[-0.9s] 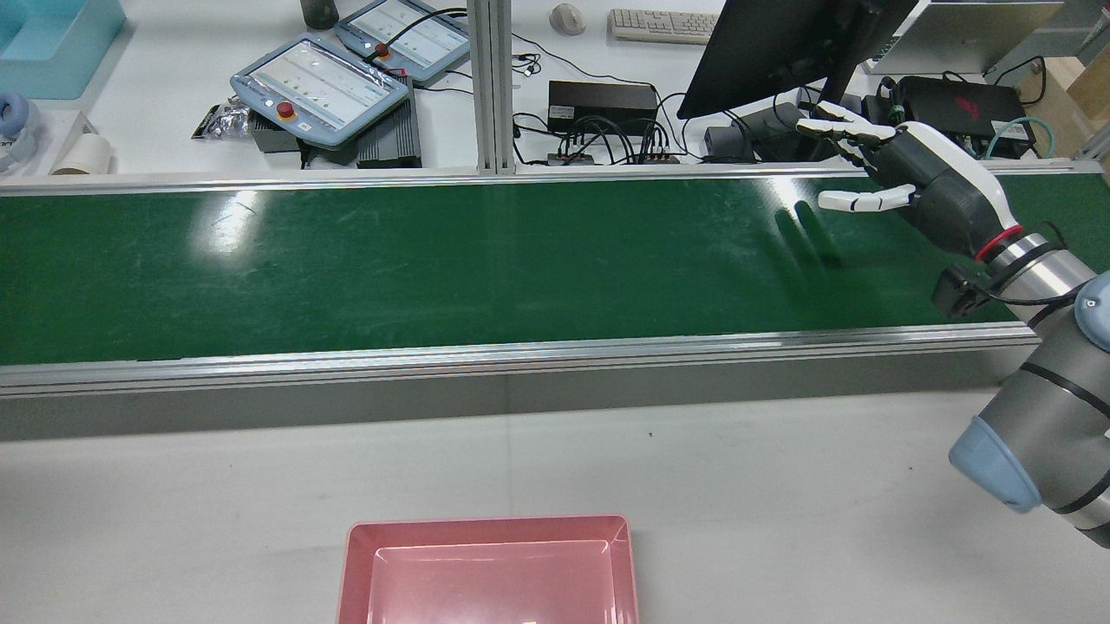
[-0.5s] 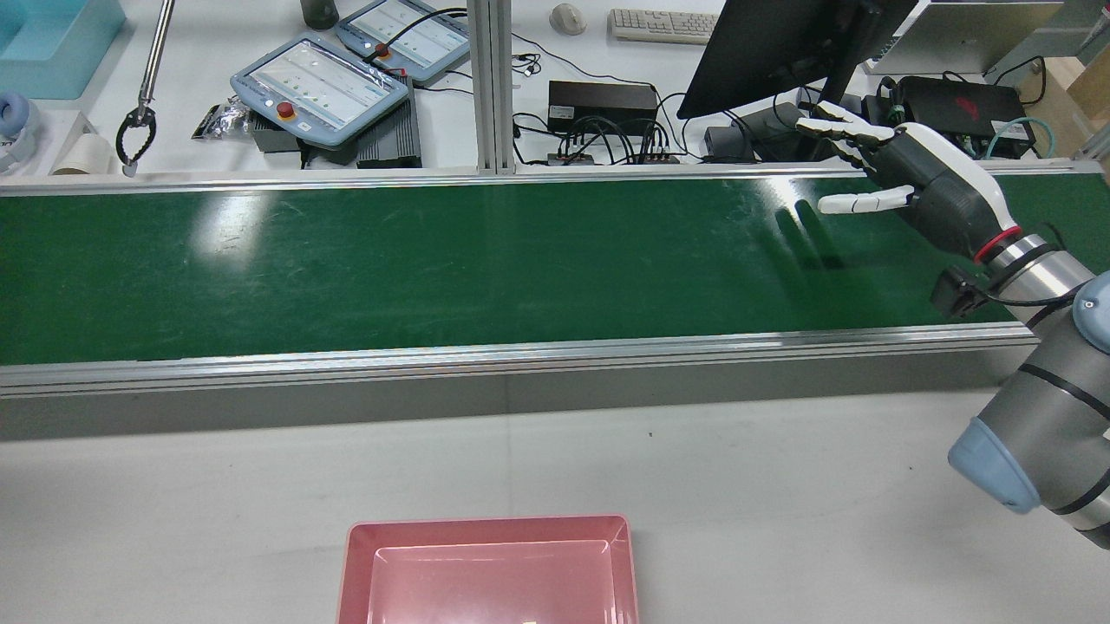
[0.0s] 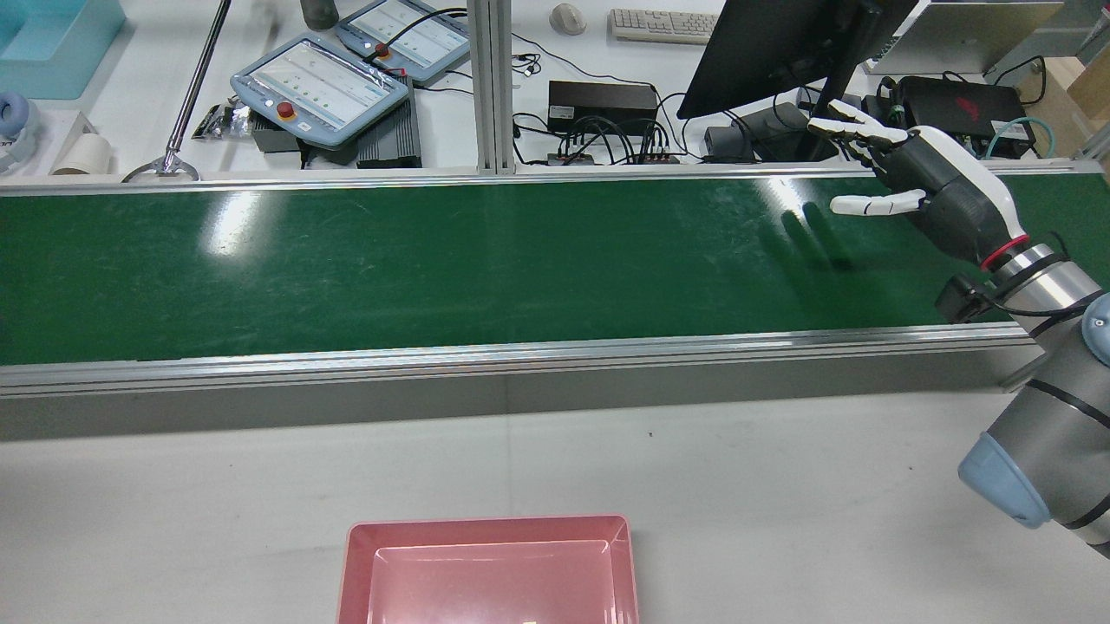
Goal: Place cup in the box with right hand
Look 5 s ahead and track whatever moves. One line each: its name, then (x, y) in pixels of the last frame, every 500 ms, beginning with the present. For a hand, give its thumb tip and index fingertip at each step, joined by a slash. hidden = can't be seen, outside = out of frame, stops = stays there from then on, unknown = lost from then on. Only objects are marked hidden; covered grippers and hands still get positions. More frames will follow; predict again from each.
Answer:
blue plastic cup: hidden (18, 230) (80, 225) (215, 222) (279, 220) (361, 217) (462, 215) (566, 212) (668, 209) (752, 207) (816, 199)
five-fingered robot hand: (832, 205)/(810, 123) (845, 222)/(815, 140) (829, 212)/(812, 135) (836, 220)/(808, 137) (832, 220)/(806, 138) (823, 222)/(800, 141) (809, 225)/(790, 146) (797, 233)/(778, 153) (791, 245)/(767, 166) (780, 237)/(763, 174) (780, 225)/(767, 177)

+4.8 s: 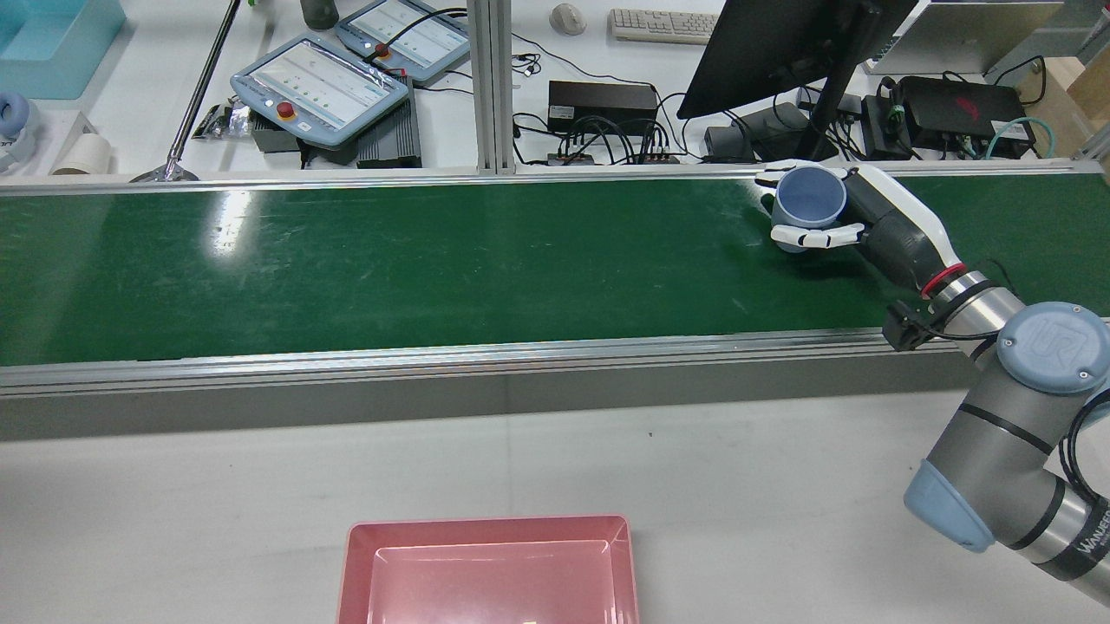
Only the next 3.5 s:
blue plastic cup: (808, 206) (833, 183) (745, 263) (642, 357) (550, 521) (518, 569) (479, 570) (449, 571)
five-fingered robot hand: (774, 232)/(760, 180) (794, 211)/(781, 171) (723, 311)/(684, 248) (640, 429)/(569, 338) (575, 581)/(474, 495) (560, 622)/(438, 516) (540, 605)/(447, 475) (580, 451)/(532, 332)

